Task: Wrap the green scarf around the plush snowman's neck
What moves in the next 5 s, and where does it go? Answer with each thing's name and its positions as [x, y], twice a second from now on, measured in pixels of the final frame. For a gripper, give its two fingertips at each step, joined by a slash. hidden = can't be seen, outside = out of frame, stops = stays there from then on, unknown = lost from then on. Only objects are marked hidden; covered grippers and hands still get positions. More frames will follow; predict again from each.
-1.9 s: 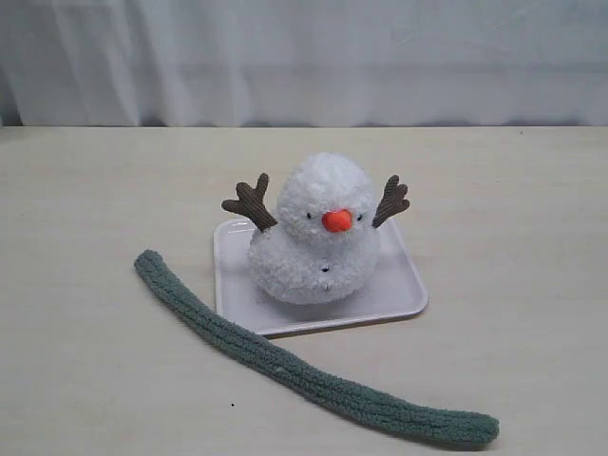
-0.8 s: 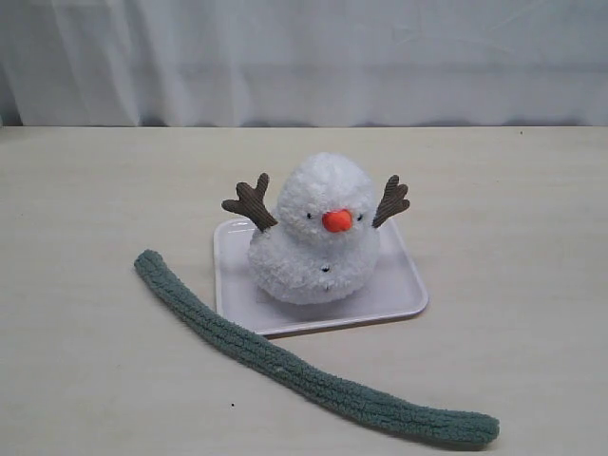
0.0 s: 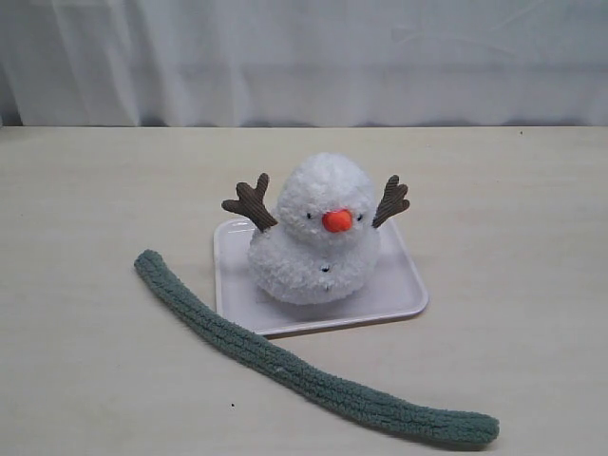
green scarf: [302, 372] [302, 372] [302, 372] [302, 372] [302, 372] [302, 372] [304, 369] [310, 344] [363, 224] [355, 198] [328, 202]
robot's right gripper: outside outside outside outside [453, 406]/[482, 339] [409, 454]/[426, 379] [394, 438]/[409, 373] [408, 372]/[409, 367] [429, 197]/[431, 191] [497, 14]/[503, 7] [373, 151]/[376, 145]

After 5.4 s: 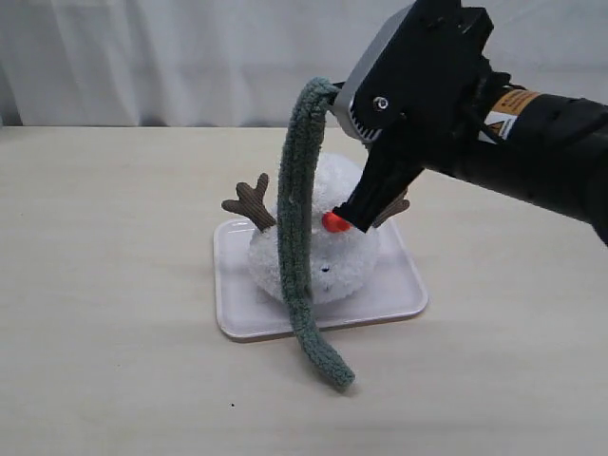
green scarf: [306, 204] [296, 166] [283, 180] [292, 191] [301, 200] [308, 205] [306, 209] [319, 219] [331, 228] [327, 227] [323, 226]
robot's right gripper: [331, 108]/[335, 103] [310, 53]/[315, 48] [294, 69]/[298, 65] [343, 88]/[347, 86] [348, 116]/[352, 114] [400, 140]/[404, 138] [356, 151]/[360, 150] [387, 188]/[391, 188] [403, 230]/[407, 230] [391, 248]/[395, 248] [372, 242]/[376, 242]

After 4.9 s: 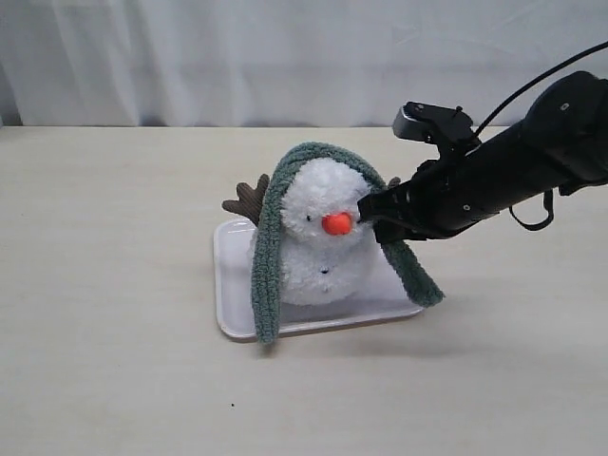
white plush snowman: [316, 234] [316, 234] [316, 234] [316, 234] [316, 234] [319, 233] [322, 245] [320, 238] stops
robot's right gripper: [378, 235]/[382, 235] [358, 268]/[377, 265] [367, 255]/[405, 238] [391, 175]/[432, 160] [332, 149]/[354, 138] [318, 156]/[337, 146] [314, 179]/[333, 168] [313, 154]/[334, 145] [246, 211]/[269, 198] [239, 283]/[278, 257] [233, 292]/[287, 265]

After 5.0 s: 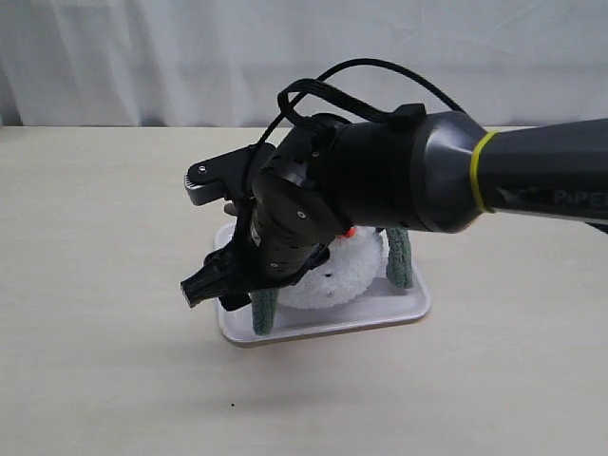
green scarf: [324, 226] [325, 226] [328, 228] [335, 231] [339, 234] [342, 236] [337, 236] [334, 236] stops
robot's right gripper: [233, 292]/[287, 265] [231, 317]/[281, 292] [285, 317]/[289, 315] [337, 311]/[340, 308] [360, 321]/[364, 317] [372, 331]/[375, 327] [343, 346]/[386, 300] [395, 267]/[460, 242] [393, 268]/[446, 248] [385, 281]/[429, 252] [380, 282]/[414, 257]

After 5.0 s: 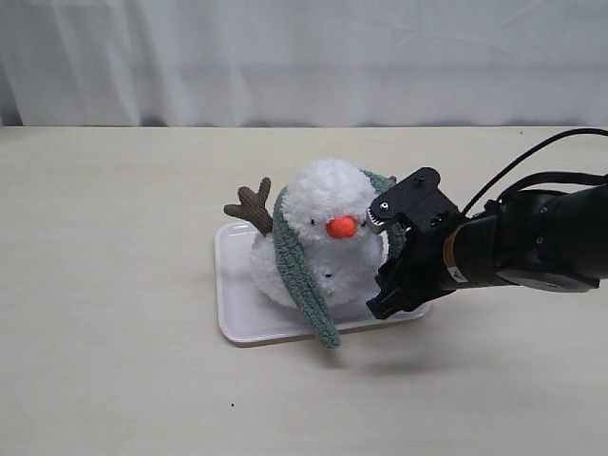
green scarf: [331, 236] [330, 236] [331, 236] [331, 236] [330, 235] [329, 238] [330, 245] [331, 253] [318, 255] [308, 257] [308, 257]
white plush snowman: [319, 237] [319, 237] [319, 237] [319, 236] [319, 235] [319, 236] [319, 239] [320, 241] [314, 243] [307, 246] [307, 245]
robot's right gripper: [380, 282]/[414, 257] [391, 277]/[402, 268] [411, 245]/[414, 243] [386, 249]/[422, 231] [373, 242]/[410, 227] [378, 235]/[382, 234] [408, 271]/[411, 269] [389, 289]/[392, 287] [351, 288]/[355, 286] [323, 311]/[348, 304] [317, 326]/[353, 316]

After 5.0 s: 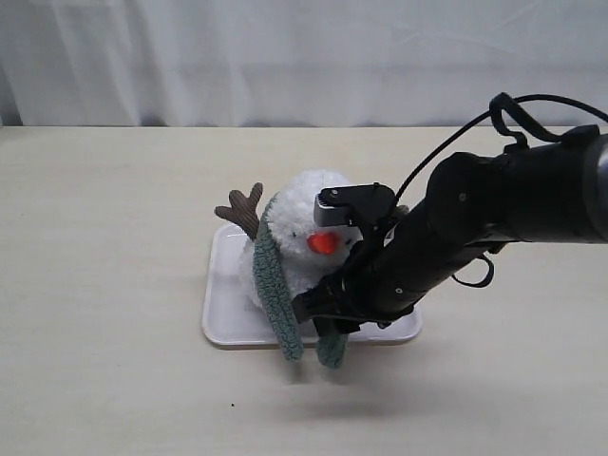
green scarf: [308, 257] [314, 258] [318, 258] [319, 258] [323, 253] [333, 249] [344, 249] stops
white plush snowman: [307, 245] [308, 244] [309, 244] [309, 244] [310, 241] [318, 236] [327, 232] stops
white rectangular tray: [311, 283] [311, 283] [311, 283] [311, 283] [312, 282] [319, 278] [327, 273] stops
robot's right gripper: [317, 326]/[353, 316] [327, 367]/[364, 356] [291, 399]/[325, 385] [239, 355]/[275, 328] [262, 283]/[296, 256] [287, 214]/[326, 186] [509, 124]/[544, 115] [444, 142]/[458, 141] [475, 200]/[506, 194] [436, 295]/[490, 282] [388, 302]/[436, 284]

